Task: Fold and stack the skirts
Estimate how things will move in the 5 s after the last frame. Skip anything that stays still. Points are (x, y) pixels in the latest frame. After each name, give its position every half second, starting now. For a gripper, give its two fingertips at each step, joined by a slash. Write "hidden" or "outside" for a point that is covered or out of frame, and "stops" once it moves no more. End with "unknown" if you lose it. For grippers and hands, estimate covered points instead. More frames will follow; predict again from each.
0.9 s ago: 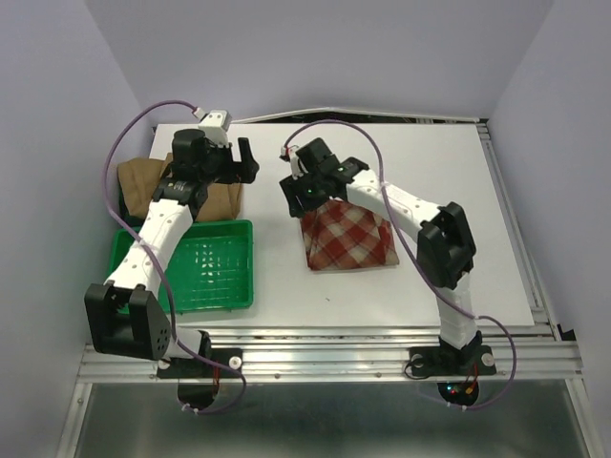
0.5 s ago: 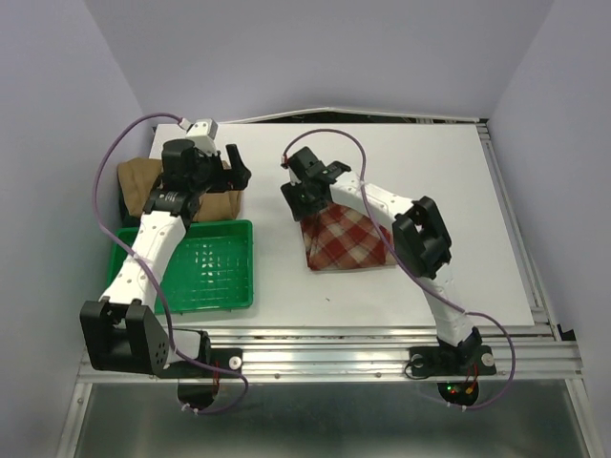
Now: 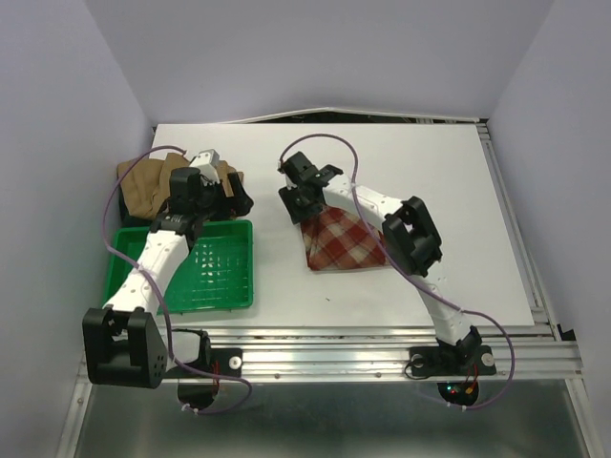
red plaid skirt: (347, 238) (347, 237) (346, 233) (343, 230) (343, 230) (342, 230) (339, 229) (327, 203) (289, 186) (237, 174) (214, 168)
robot's left gripper: (225, 206)/(252, 202) (247, 217)/(269, 213) (277, 227)/(298, 224) (291, 231)/(312, 227) (309, 226)/(324, 220) (311, 225)/(322, 217) (316, 221)/(324, 216) (311, 195)/(312, 195) (274, 173)/(276, 173) (229, 158)/(230, 158) (199, 152)/(200, 152)
robot's right gripper: (296, 221)/(307, 216) (302, 218)/(302, 218) (304, 212)/(304, 212) (305, 202)/(305, 202) (306, 200)/(306, 200) (305, 200)/(305, 200) (304, 200)/(304, 200) (332, 164)/(359, 165) (361, 152)/(388, 156) (358, 159)/(384, 162) (356, 161)/(382, 164)

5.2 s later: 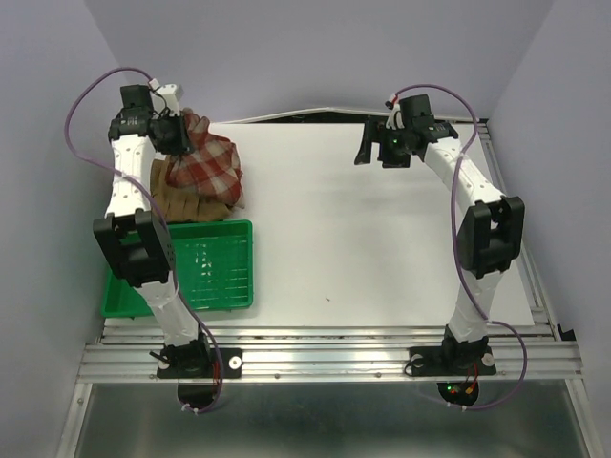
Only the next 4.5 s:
red plaid skirt: (206, 166) (187, 164) (187, 172) (187, 175) (187, 175) (187, 176) (186, 178) stops
robot's left gripper: (190, 149)/(192, 149) (172, 155)/(174, 155) (170, 171)/(172, 171) (154, 167)/(169, 169) (142, 130)/(166, 136) (196, 182)/(214, 191) (197, 190)/(198, 191) (193, 194)/(193, 194) (176, 168)/(197, 182) (217, 134)/(246, 145)
robot's right gripper: (356, 162)/(382, 165) (354, 166)/(380, 169) (354, 167)/(380, 170) (354, 168)/(380, 171) (356, 177)/(382, 179) (358, 182)/(383, 183) (358, 183)/(384, 185) (358, 184)/(384, 185) (358, 184)/(384, 184) (396, 192)/(424, 194)

